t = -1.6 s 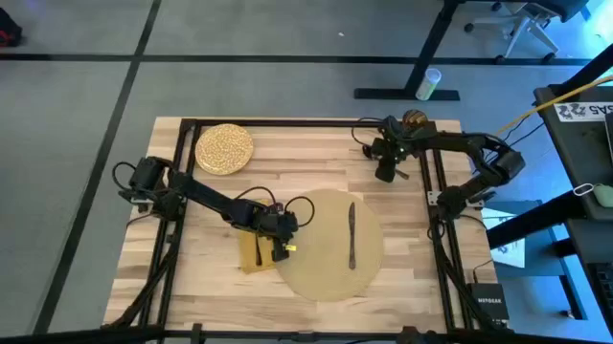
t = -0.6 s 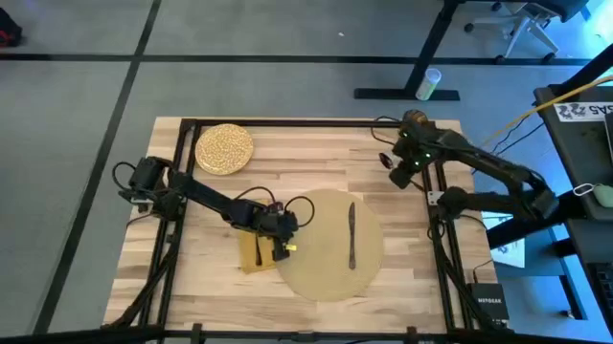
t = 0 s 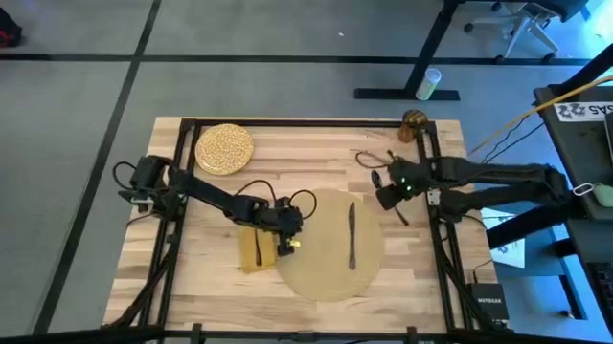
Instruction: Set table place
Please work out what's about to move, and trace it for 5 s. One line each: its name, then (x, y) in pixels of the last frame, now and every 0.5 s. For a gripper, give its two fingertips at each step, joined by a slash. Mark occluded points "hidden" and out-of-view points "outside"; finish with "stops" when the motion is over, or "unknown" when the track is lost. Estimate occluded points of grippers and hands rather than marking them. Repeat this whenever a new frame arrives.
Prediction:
metal spoon: (389, 198) (377, 218) (366, 239) stops
left gripper: (284, 240)/(287, 230) (284, 243)/(286, 234) (283, 245)/(285, 237) (283, 246)/(284, 238) (283, 246)/(284, 238) (283, 246)/(284, 238) (282, 245)/(284, 237) (276, 235)/(279, 214) (263, 219)/(261, 195) (248, 196)/(240, 176) (236, 187)/(230, 170)
right gripper: (386, 198)/(389, 193) (375, 217)/(378, 213) (364, 236)/(367, 232) (365, 236)/(368, 233) (367, 234)/(370, 230) (365, 233)/(369, 229) (364, 232)/(368, 227) (361, 231)/(368, 220) (359, 226)/(371, 204) (357, 218)/(367, 194) (355, 212)/(363, 187)

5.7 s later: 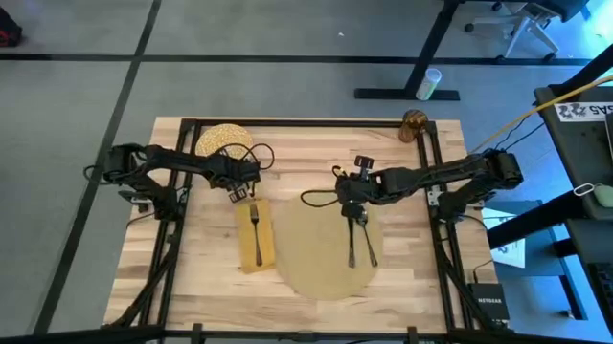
gold patterned plate: (224, 149) (223, 147) (222, 145) (237, 155) (254, 173) (259, 178) (283, 182) (296, 194) (306, 208) (315, 222) (318, 227)
left gripper: (233, 175)/(229, 167) (230, 170)/(228, 164) (229, 168)/(227, 163) (240, 180)/(237, 174) (248, 195)/(247, 189) (250, 199)/(249, 193) (264, 203)/(264, 197) (274, 213)/(274, 208) (282, 225)/(283, 220) (290, 237)/(291, 233) (293, 242)/(294, 238)
right gripper: (354, 207)/(362, 183) (353, 206)/(361, 182) (353, 206)/(360, 182) (352, 206)/(360, 182) (351, 200)/(353, 174) (357, 208)/(355, 180) (361, 188)/(361, 177) (362, 183)/(362, 176) stops

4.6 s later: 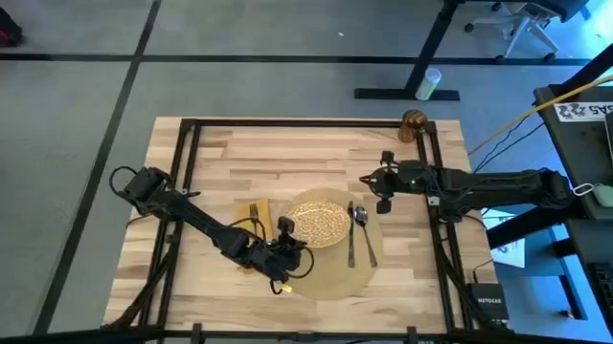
gold patterned plate: (317, 225) (318, 228) (319, 231) (318, 235) (316, 239) (315, 239) (315, 240) (315, 240) (315, 240) (315, 240) (315, 232)
left gripper: (292, 240)/(293, 235) (293, 243)/(294, 238) (294, 246)/(295, 241) (293, 249)/(295, 243) (291, 251)/(294, 244) (294, 233)/(295, 216) (294, 220)/(295, 196) (293, 213)/(295, 194) (295, 210)/(297, 196) (297, 206)/(298, 199) (299, 199)/(300, 194)

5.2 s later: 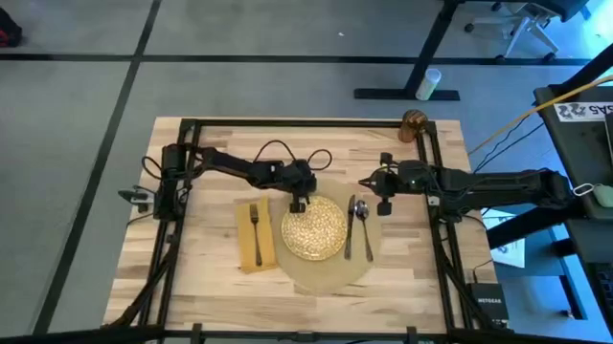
yellow napkin: (255, 236) (255, 236) (255, 236) (255, 236) (255, 236) (256, 235) (254, 227) (250, 221) stops
metal fork: (257, 234) (257, 234) (257, 234) (257, 234) (257, 234) (256, 234) (253, 226) (248, 220) stops
left gripper: (300, 195)/(301, 190) (298, 193)/(300, 182) (277, 208)/(277, 193) (263, 218)/(263, 205) (253, 224)/(254, 216) (246, 226)/(248, 222) (245, 220)/(247, 215) (241, 215)/(243, 210) (240, 221)/(243, 213) (239, 226)/(243, 215) (239, 232)/(243, 218)

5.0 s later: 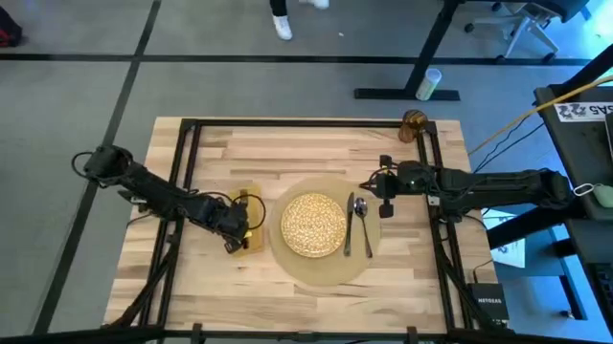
metal spoon: (364, 226) (364, 226) (364, 226) (361, 226) (356, 226) (352, 226) stops
gold patterned plate: (313, 225) (313, 225) (313, 225) (311, 223) (306, 220) (302, 217) stops
round tan placemat: (325, 231) (325, 231) (325, 231) (322, 230) (318, 228) (313, 225) stops
metal knife: (349, 224) (349, 224) (349, 224) (346, 223) (341, 223) (337, 222) stops
left gripper: (239, 232)/(243, 218) (247, 229)/(250, 214) (260, 223)/(260, 212) (265, 217)/(265, 209) (264, 212)/(263, 204) (263, 207)/(262, 200) (255, 205)/(254, 197) (244, 205)/(242, 194) (241, 202)/(239, 191) stops
right gripper: (362, 188)/(362, 183) (362, 188)/(362, 183) (362, 188)/(362, 183) (362, 188)/(362, 183) (362, 188)/(362, 183) (362, 188)/(362, 183) (362, 188)/(362, 183) (362, 188)/(362, 183) (363, 189)/(363, 183) (364, 183)/(364, 177) (371, 173)/(372, 167)

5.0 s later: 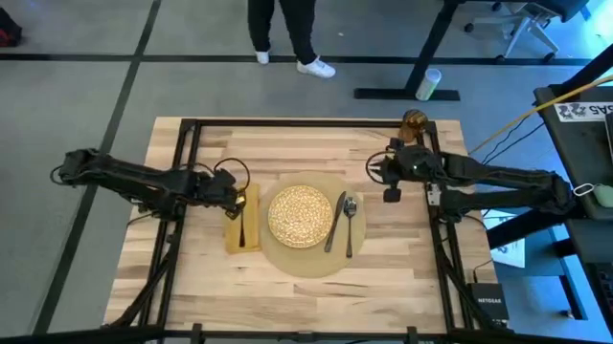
right gripper: (371, 173)/(372, 167) (364, 204)/(364, 198) (362, 221)/(362, 215) (365, 221)/(365, 216) (367, 222)/(367, 217) (371, 220)/(371, 215) (366, 217)/(366, 212) (359, 214)/(358, 208) (353, 210)/(351, 205) stops

